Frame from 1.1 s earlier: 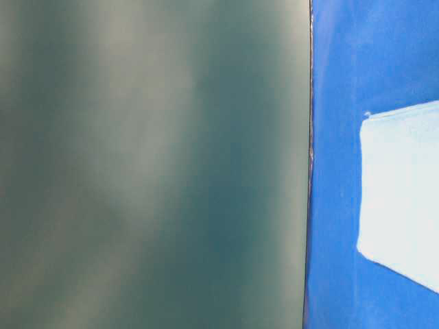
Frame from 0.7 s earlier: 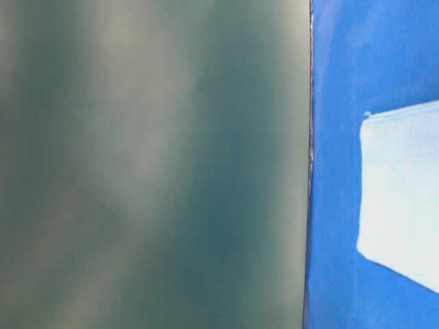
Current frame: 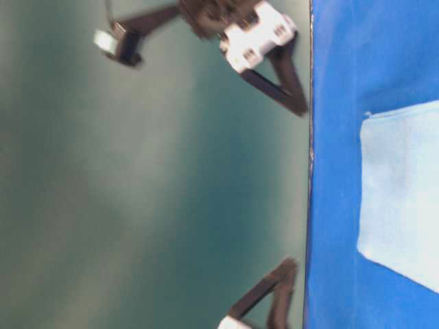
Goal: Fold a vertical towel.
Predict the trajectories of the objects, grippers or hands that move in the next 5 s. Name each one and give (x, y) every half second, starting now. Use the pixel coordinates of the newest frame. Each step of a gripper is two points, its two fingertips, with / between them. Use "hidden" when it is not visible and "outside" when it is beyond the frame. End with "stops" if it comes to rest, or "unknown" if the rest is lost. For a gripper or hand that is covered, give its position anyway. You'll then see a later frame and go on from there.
light blue towel: (403, 193) (403, 193) (403, 193) (398, 190) (394, 188) (390, 186) (389, 186) (389, 185) (392, 185) (401, 186) (410, 186)
left gripper: (290, 259)/(296, 264) (359, 238)/(365, 242) (368, 228)/(374, 232) (357, 227)/(362, 231) (345, 226)/(351, 230) (338, 228)/(344, 232) (349, 245)/(355, 250) (360, 262)/(366, 268) (367, 272)/(373, 279) outside outside
right gripper: (300, 114)/(306, 110) (363, 128)/(369, 124) (374, 127)/(380, 121) (362, 126)/(367, 120) (349, 124)/(354, 119) (337, 122)/(343, 117) (334, 114)/(340, 108) (330, 106)/(337, 99) (328, 101)/(335, 94) outside outside

